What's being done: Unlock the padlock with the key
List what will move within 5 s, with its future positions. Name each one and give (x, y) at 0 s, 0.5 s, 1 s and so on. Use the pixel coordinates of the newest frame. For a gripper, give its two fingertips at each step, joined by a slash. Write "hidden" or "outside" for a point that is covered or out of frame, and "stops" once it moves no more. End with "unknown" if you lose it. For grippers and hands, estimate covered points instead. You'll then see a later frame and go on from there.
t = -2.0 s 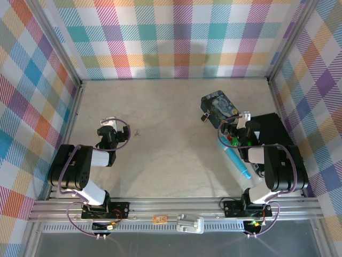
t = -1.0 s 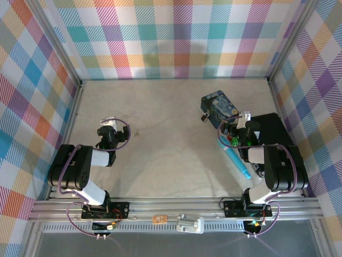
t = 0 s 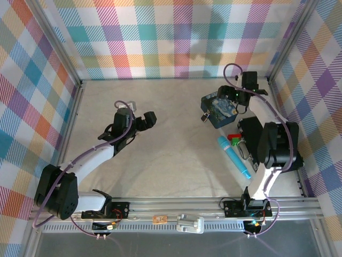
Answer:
blue painted tin box: (220, 109) (209, 111) (187, 115) (187, 115) (184, 114) (176, 113) (172, 112) stops
small metal padlock: (205, 117) (196, 120) (178, 127) (178, 127) (177, 127) (176, 127) (175, 127) (175, 127) (175, 127) (175, 127) hidden
small keys on a ring: (137, 133) (137, 133) hidden hidden hidden hidden hidden hidden hidden hidden (168, 150)
robot's left gripper: (136, 120)/(152, 115) (135, 122)/(150, 116) (131, 128)/(146, 122) (133, 130)/(149, 123) (129, 129)/(145, 121) (121, 135)/(136, 125) (128, 134)/(139, 130) (139, 133)/(141, 132) (163, 143)/(163, 143) (159, 140)/(172, 139) (130, 139)/(141, 132)
robot's right gripper: (220, 94)/(236, 98) (202, 99)/(216, 100) (182, 93)/(198, 92) (196, 115)/(211, 119) (192, 115)/(202, 119) (184, 110)/(191, 111) (181, 104)/(194, 105) (191, 116)/(206, 118) (195, 125)/(211, 127) (187, 140)/(201, 140) (164, 148)/(172, 145)

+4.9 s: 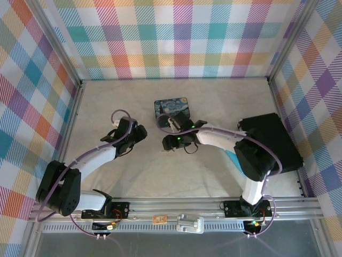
small keys on a ring: (168, 150) (168, 150) (174, 147) (180, 144) (183, 139) (183, 140) (184, 138) (184, 138) (185, 139) (191, 142) (189, 145)
robot's left gripper: (131, 138)/(142, 131) (131, 138)/(142, 131) (134, 138)/(143, 131) (156, 137)/(164, 132) (172, 139)/(178, 137) (178, 138)/(182, 136) (181, 141)/(184, 139) (184, 142)/(186, 141) (186, 142)/(186, 142) (188, 146)/(188, 146) (184, 148)/(184, 148)
robot's right gripper: (166, 146)/(175, 144) (168, 149)/(172, 147) (170, 147)/(170, 147) (187, 145)/(187, 145) (184, 136)/(185, 136) (185, 137)/(185, 137) (186, 136)/(186, 136) (187, 136)/(187, 136) (187, 136)/(188, 137) (195, 125)/(199, 126) (192, 140)/(194, 140)

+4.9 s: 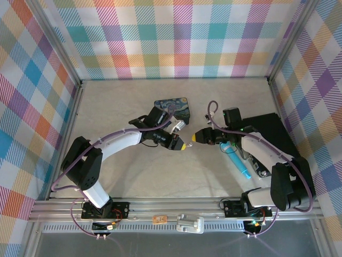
small keys on a ring: (189, 145) (188, 146) (188, 146) (188, 143) (186, 138) (183, 134) (183, 131) (182, 131) (181, 130) (181, 135) (180, 138)
robot's left gripper: (184, 148)/(185, 148) (184, 149)/(184, 149) (184, 148)/(184, 148) (176, 141)/(183, 142) (173, 138)/(178, 135) (178, 132)/(182, 128) (176, 133)/(180, 130) (178, 130)/(180, 129) (179, 129)/(179, 129) (176, 126)/(176, 126) (178, 130)/(179, 130)
robot's right gripper: (193, 139)/(195, 139) (189, 142)/(191, 142) (188, 143)/(189, 144) (188, 142)/(188, 142) (188, 135)/(188, 135) (184, 130)/(184, 130) (184, 128)/(184, 128) (184, 127)/(184, 127) (184, 127)/(184, 128) (189, 125)/(196, 127) (185, 132)/(189, 131)

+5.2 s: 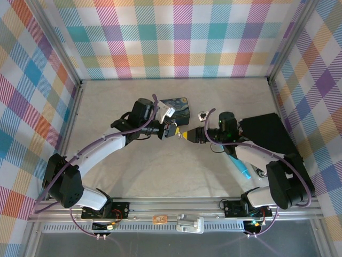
small keys on a ring: (180, 135) (181, 137) (178, 135) (179, 137) (179, 127) (180, 130) (179, 131) (179, 132) (180, 132) (182, 130) (184, 128)
robot's left gripper: (178, 129)/(178, 130) (179, 130)/(179, 130) (177, 129)/(177, 129) (168, 123)/(176, 124) (168, 128)/(173, 123) (172, 129)/(176, 123) (175, 127)/(177, 124) (177, 126)/(177, 126) (173, 119)/(173, 119) (182, 113)/(182, 113) (182, 114)/(183, 114)
robot's right gripper: (183, 134)/(186, 133) (181, 133)/(183, 132) (179, 135)/(180, 135) (181, 136)/(181, 136) (182, 130)/(183, 130) (182, 131)/(182, 131) (181, 132)/(181, 132) (181, 133)/(181, 133) (185, 128)/(189, 125) (183, 121)/(186, 120) (184, 121)/(185, 121)

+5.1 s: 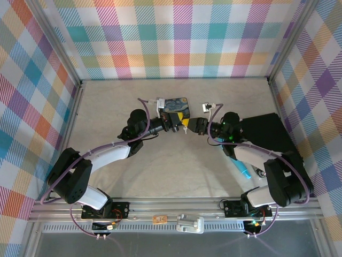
small keys on a ring: (184, 127) (183, 126) (181, 125) (184, 126) (191, 129) (196, 132) (197, 134) (197, 136) (196, 137) (191, 136) (187, 135)
robot's left gripper: (182, 114)/(182, 114) (181, 113)/(182, 113) (181, 112)/(181, 112) (177, 114)/(181, 113) (159, 122)/(166, 119) (169, 130)/(177, 128) (172, 128)/(178, 126) (176, 126)/(177, 125) (176, 127)/(177, 126) (177, 126)/(178, 125) (178, 125)/(178, 124)
robot's right gripper: (183, 121)/(184, 121) (182, 120)/(183, 121) (182, 120)/(182, 120) (181, 121)/(181, 121) (190, 128)/(190, 128) (198, 132)/(198, 132) (198, 134)/(198, 134) (198, 134)/(198, 134) (198, 137)/(198, 137) (189, 138)/(189, 138) (187, 132)/(187, 132)

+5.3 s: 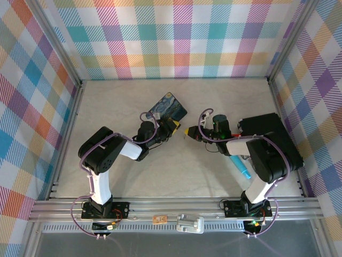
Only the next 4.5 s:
small keys on a ring: (185, 134) (184, 134) (184, 133) (183, 132) (182, 131) (183, 128) stops
robot's right gripper: (186, 131)/(186, 131) (185, 131)/(185, 131) (185, 131)/(185, 131) (185, 131)/(185, 131) (184, 129)/(184, 129) (185, 125)/(185, 126) (184, 124)/(184, 124) (184, 126)/(184, 126) stops

